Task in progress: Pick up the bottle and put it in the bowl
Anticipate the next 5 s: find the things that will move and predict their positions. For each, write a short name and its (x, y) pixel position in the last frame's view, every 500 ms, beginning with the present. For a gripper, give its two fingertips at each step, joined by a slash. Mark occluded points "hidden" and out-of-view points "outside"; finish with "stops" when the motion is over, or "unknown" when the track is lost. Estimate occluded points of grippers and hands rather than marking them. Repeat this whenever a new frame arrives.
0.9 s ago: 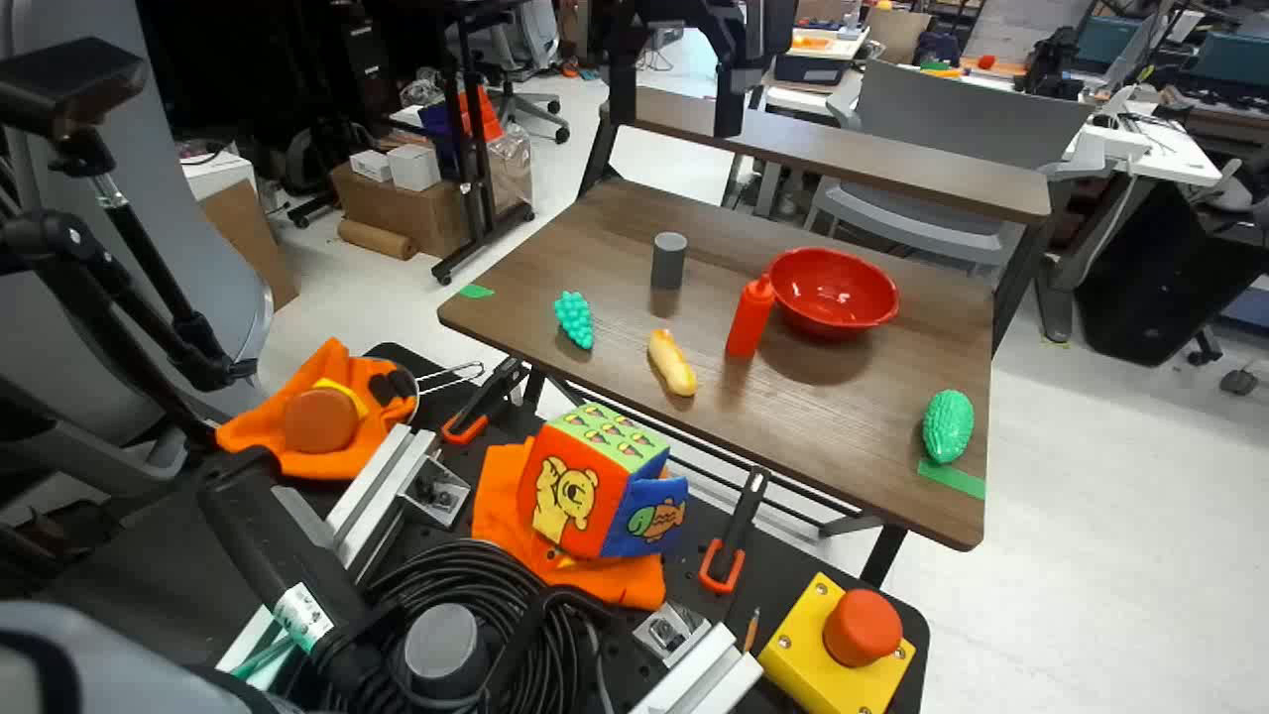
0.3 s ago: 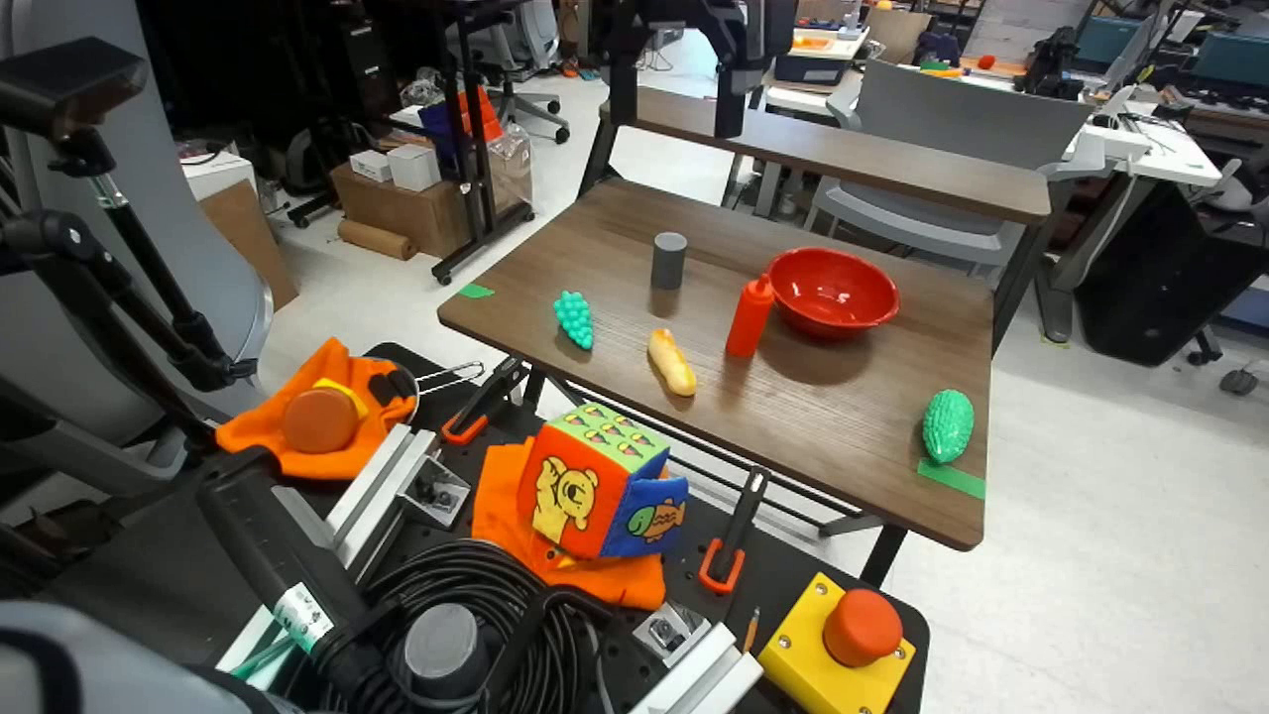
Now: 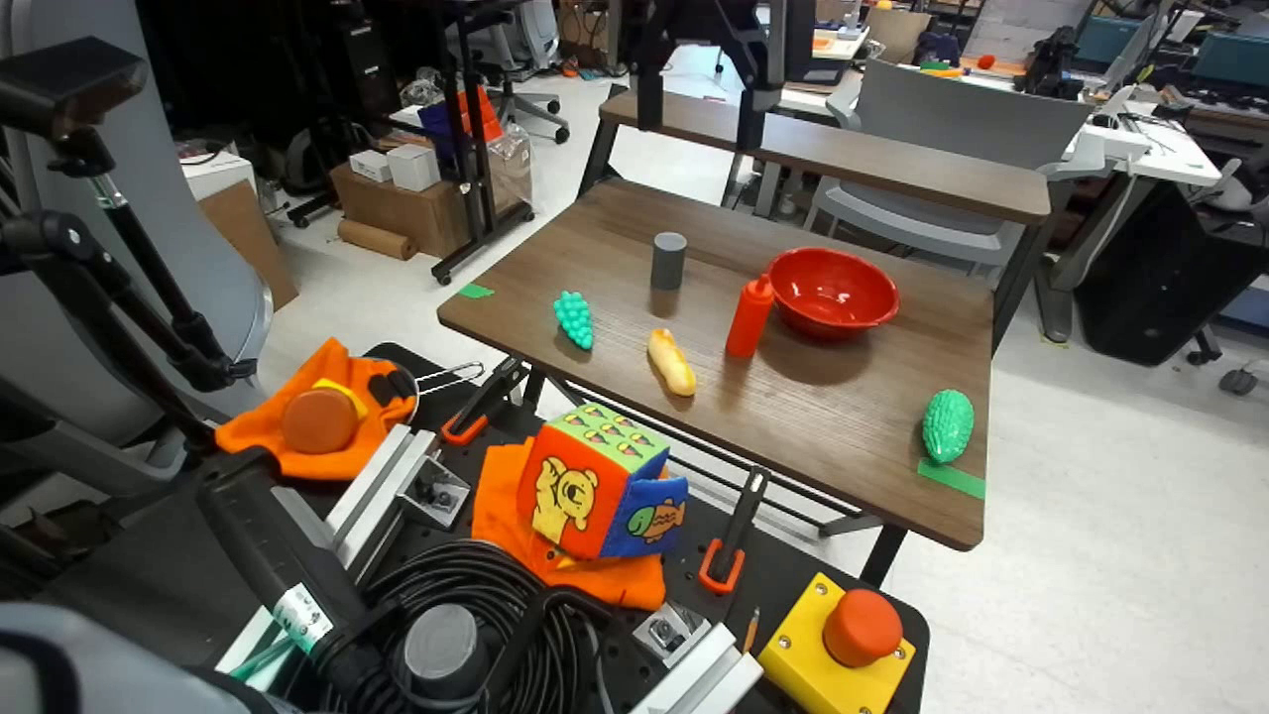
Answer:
red squeeze bottle: (749, 317) (749, 317) (749, 317) (746, 314) (744, 311) (740, 280) (777, 206) (834, 199) (840, 242) (831, 272) (830, 279)
gripper: (747, 148)/(656, 131) (802, 227)/(726, 194) (813, 294)/(743, 262) (794, 310)/(726, 283) (760, 321)/(720, 306) (752, 297)/(725, 288) (790, 221)/(759, 211) (856, 199)/(825, 189) (855, 255)/(826, 245) (842, 287)/(814, 280) (859, 282)/(795, 269)

